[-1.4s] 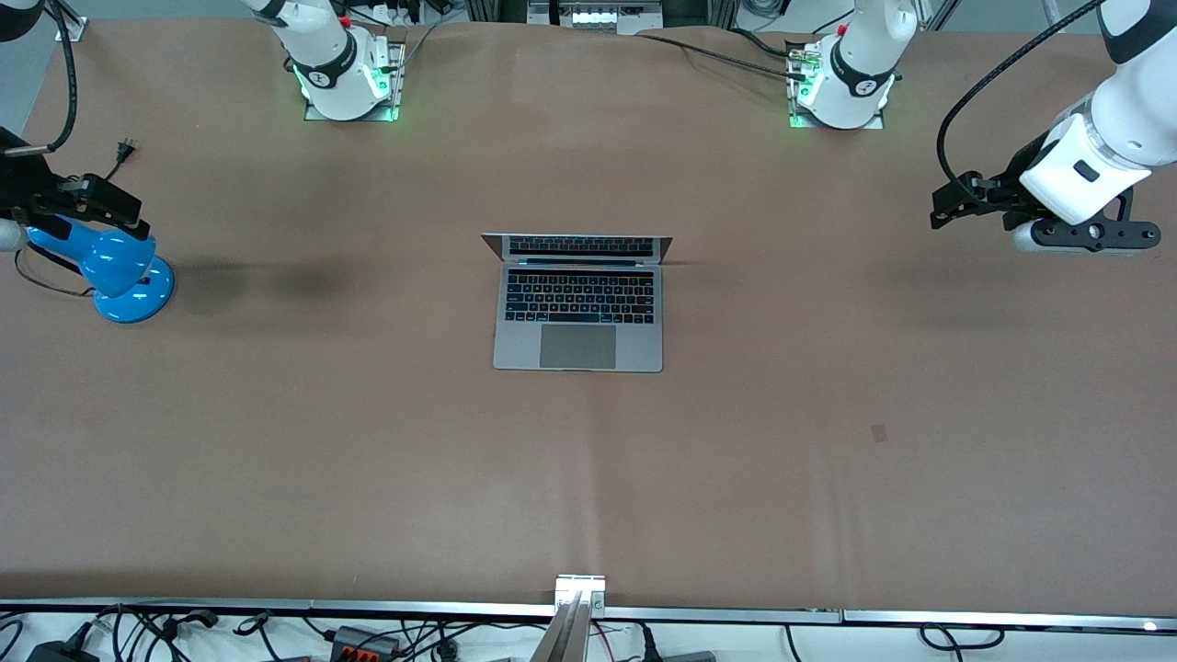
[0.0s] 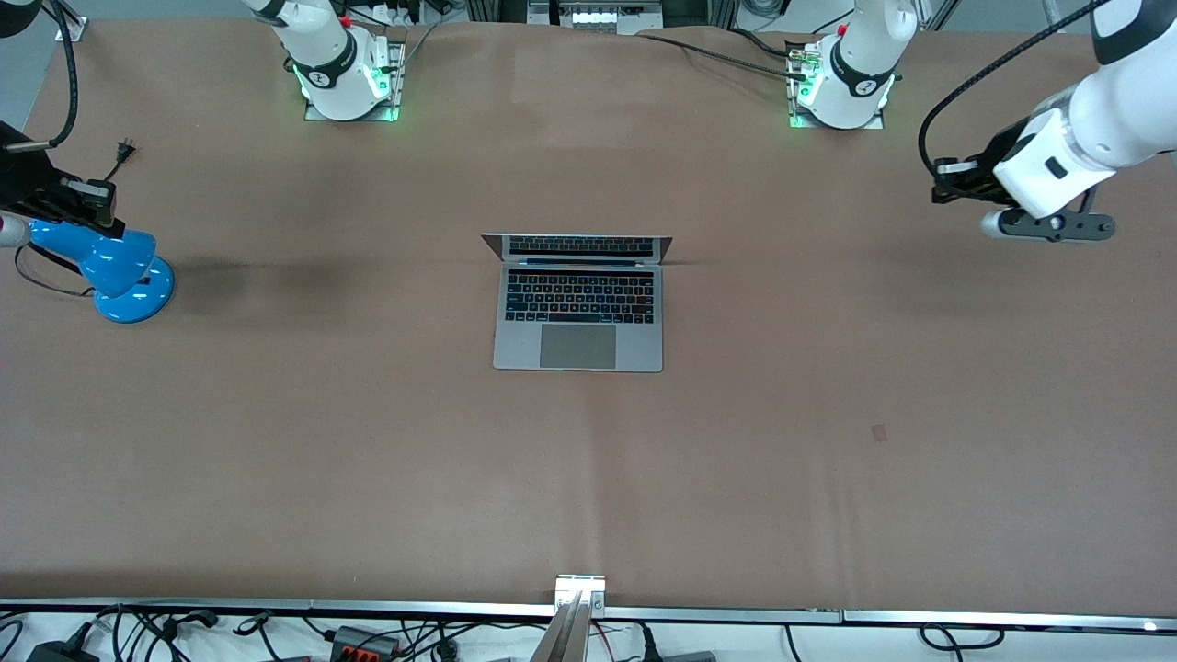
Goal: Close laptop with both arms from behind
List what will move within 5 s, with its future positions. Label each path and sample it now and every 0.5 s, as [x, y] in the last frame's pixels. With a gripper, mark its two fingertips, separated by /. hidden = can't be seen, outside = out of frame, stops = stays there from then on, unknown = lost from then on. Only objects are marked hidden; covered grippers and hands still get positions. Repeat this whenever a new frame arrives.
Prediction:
robot's left gripper: [929, 198]/[938, 198] [848, 207]/[851, 207] [752, 197]/[754, 197] [695, 196]/[696, 197] [686, 204]/[686, 204] [665, 226]/[665, 226] [652, 254]/[653, 254] [645, 284]/[645, 284] [644, 306]/[644, 306] [633, 314]/[633, 314] [632, 319]/[633, 319]
robot's right gripper: [116, 232]/[121, 232] [153, 214]/[153, 214] [300, 215]/[300, 215] [424, 213]/[424, 212] [489, 216]/[489, 216] [502, 239]/[503, 239] [508, 260]/[509, 260] [510, 290]/[510, 290] [508, 318]/[509, 318] [511, 336]/[512, 336] [513, 343]/[514, 343]

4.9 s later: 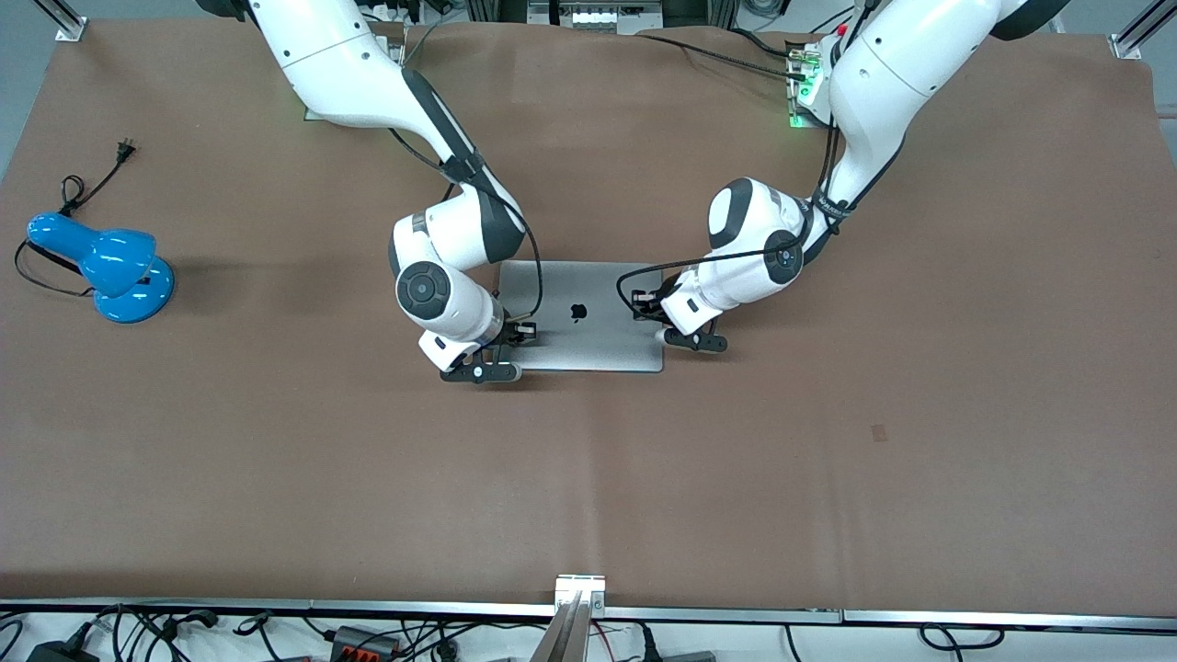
robot's left gripper: [633, 318]/[633, 318] [630, 320]/[631, 321] [632, 325]/[632, 325] [665, 311]/[665, 312] [755, 313]/[756, 313] [853, 277]/[854, 277] [905, 245]/[905, 245] [922, 208]/[932, 209] [886, 217]/[929, 213] [877, 215]/[944, 209] [879, 216]/[946, 210]
robot's right gripper: [513, 342]/[513, 342] [513, 343]/[514, 343] [510, 351]/[511, 351] [436, 354]/[437, 354] [328, 338]/[341, 339] [182, 333]/[248, 342] [76, 329]/[143, 336] [42, 315]/[118, 318] [62, 269]/[135, 273] [74, 232]/[147, 235] [77, 231]/[150, 235]

